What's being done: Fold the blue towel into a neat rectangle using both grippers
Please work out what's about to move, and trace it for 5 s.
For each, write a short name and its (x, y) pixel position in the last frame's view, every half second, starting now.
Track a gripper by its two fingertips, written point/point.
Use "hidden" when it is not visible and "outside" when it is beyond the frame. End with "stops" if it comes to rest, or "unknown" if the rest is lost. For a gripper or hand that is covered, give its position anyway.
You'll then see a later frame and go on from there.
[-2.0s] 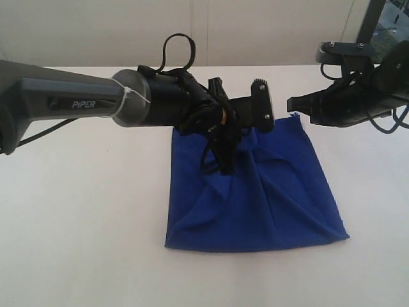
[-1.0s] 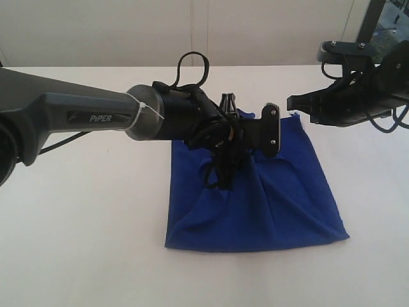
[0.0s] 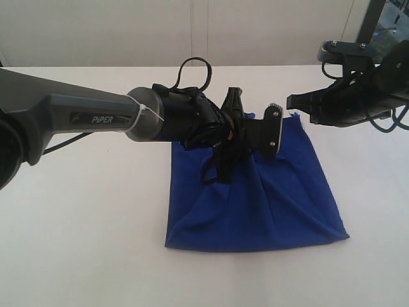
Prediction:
blue towel: (247, 189) (247, 189) (247, 189) (246, 187) (246, 187) (246, 187) (246, 187) (246, 183) (253, 182) (272, 201) (278, 216)
robot's left gripper: (248, 132)/(248, 153) (249, 141)/(249, 143) (233, 116)/(233, 118) (163, 107)/(164, 109) (165, 122)/(166, 124) (165, 122)/(167, 124) (166, 122)/(167, 124) (179, 95)/(181, 96) (199, 115)/(201, 118) (209, 174)/(212, 178) (225, 219)/(229, 224)
robot's right gripper: (312, 120)/(312, 120) (312, 120)/(312, 120) (311, 121)/(311, 121) (291, 134)/(291, 134) (256, 115)/(264, 118) (247, 123)/(256, 125) (254, 126)/(255, 126) (291, 106)/(291, 106) (339, 100)/(340, 100) outside outside

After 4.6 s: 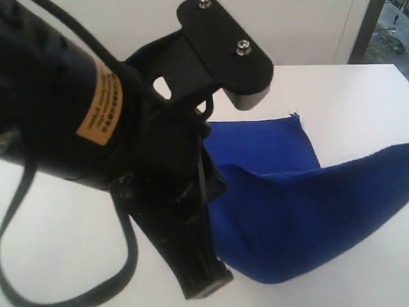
blue towel: (276, 206) (279, 218) (281, 230) (273, 218) (266, 205) (265, 192) (252, 185) (257, 171) (257, 167) (257, 163) (255, 149)
robot's left gripper: (216, 183)/(220, 187) (226, 224)/(230, 229) (228, 214)/(233, 220) (186, 143)/(190, 147) (156, 111)/(160, 114) (169, 115)/(172, 117) (162, 94)/(165, 95) (172, 75)/(175, 77) (173, 69)/(176, 70) (175, 82)/(178, 84) (173, 58)/(176, 59)
robot's right gripper: outside outside outside outside (390, 121)/(390, 121) (378, 100)/(379, 99) (367, 101)/(368, 101) (366, 82)/(367, 82) (362, 70)/(363, 69) (355, 78)/(356, 78) (355, 55)/(356, 55)

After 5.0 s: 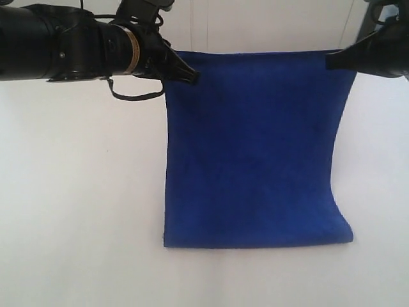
blue towel: (255, 148) (253, 158) (252, 168) (250, 171) (250, 175) (249, 175) (250, 177) (250, 180) stops
robot's left gripper: (172, 56)/(175, 57) (177, 76)/(180, 77) (183, 98)/(185, 100) (180, 88)/(183, 90) (181, 98)/(183, 100) (182, 92)/(183, 94) (174, 89)/(186, 99) (170, 87)/(188, 101) (169, 87)/(187, 101) (176, 97)/(177, 98) (168, 93)/(170, 94)
robot's right gripper: (356, 54)/(357, 54) (341, 77)/(342, 77) (335, 85)/(336, 84) (329, 94)/(330, 94) (326, 93)/(326, 93) (316, 96)/(317, 95) (312, 96)/(321, 95) (304, 97)/(329, 93) (302, 93)/(331, 88) (311, 107)/(311, 107) (297, 103)/(298, 103)

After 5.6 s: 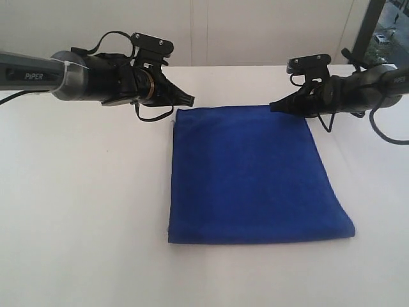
robot's left gripper: (170, 93)/(172, 94) (168, 87)/(170, 87) (144, 110)/(146, 110) (161, 182)/(163, 183) (183, 220)/(185, 221) (184, 226)/(186, 226) (183, 208)/(185, 208) (202, 212)/(204, 213) (204, 234)/(206, 234) (201, 233)/(203, 233) (185, 166)/(188, 166)
robot's right gripper: (295, 108)/(295, 108) (305, 81)/(305, 81) (329, 121)/(329, 121) (360, 182)/(360, 182) (329, 223)/(329, 223) (329, 237)/(329, 237) (331, 201)/(331, 201) (331, 205)/(331, 205) (331, 206)/(331, 206) (331, 206)/(331, 206) (327, 190)/(328, 190)

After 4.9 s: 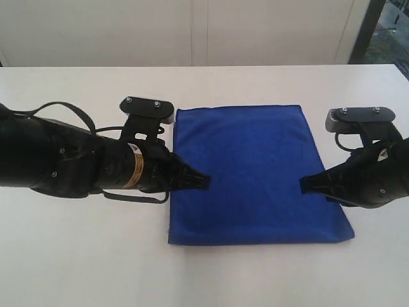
blue towel: (251, 179) (251, 179) (251, 179) (251, 179) (251, 179) (251, 179) (251, 179) (251, 179) (251, 179) (233, 183) (209, 186)
robot's left gripper: (184, 175)/(187, 176) (184, 147)/(186, 148) (183, 168)/(185, 169) (186, 149)/(188, 149) (209, 150)/(211, 150) (61, 87)/(63, 88) (130, 191)/(132, 191) (178, 166)/(180, 166) (189, 182)/(191, 182) (167, 189)/(169, 189) (139, 190)/(141, 190)
robot's right gripper: (329, 196)/(329, 196) (327, 189)/(327, 189) (336, 208)/(336, 208) (331, 196)/(331, 196) (329, 197)/(329, 197) (326, 197)/(326, 197) (326, 197)/(326, 197) (325, 193)/(325, 193) (319, 189)/(319, 189) stops

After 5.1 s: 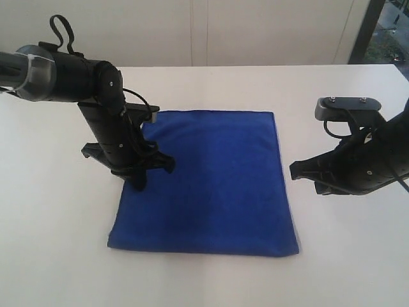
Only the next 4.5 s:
blue towel: (204, 187) (197, 189) (189, 190) (185, 191) stops
robot's left gripper: (138, 190)/(140, 191) (125, 196)/(127, 196) (111, 163)/(113, 164) (80, 183)/(83, 184) (95, 237)/(97, 238) (92, 266)/(94, 267) (89, 271)/(91, 272) (89, 235)/(90, 237) (104, 245)/(106, 253) (98, 250)/(100, 271)
robot's right gripper: (319, 189)/(319, 189) (319, 189)/(319, 189) (319, 190)/(320, 190) (339, 200)/(339, 200) (304, 230)/(304, 230) (284, 243)/(285, 242) (277, 228)/(277, 227) (264, 241)/(264, 241) (263, 253)/(266, 239) (278, 269)/(277, 248)

